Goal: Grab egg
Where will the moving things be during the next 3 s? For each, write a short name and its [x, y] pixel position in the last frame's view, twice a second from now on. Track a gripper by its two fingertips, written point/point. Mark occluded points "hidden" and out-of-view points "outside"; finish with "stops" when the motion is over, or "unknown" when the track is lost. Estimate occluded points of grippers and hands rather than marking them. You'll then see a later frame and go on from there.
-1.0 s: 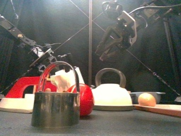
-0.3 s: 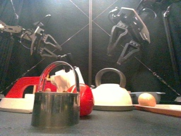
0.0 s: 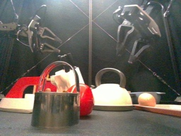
brown egg: [147, 100] [147, 100] [147, 100] [148, 100] [149, 100] [152, 101] [151, 100]
robot's left gripper: [58, 49]/[60, 39] [59, 44]/[58, 33] [59, 45]/[58, 34] [59, 45]/[57, 35] stops
robot's right gripper: [120, 49]/[131, 58] [141, 65]/[156, 69] [141, 84]/[157, 91] [138, 93]/[155, 99] [140, 97]/[157, 102] [140, 102]/[157, 105] [141, 102]/[156, 105]

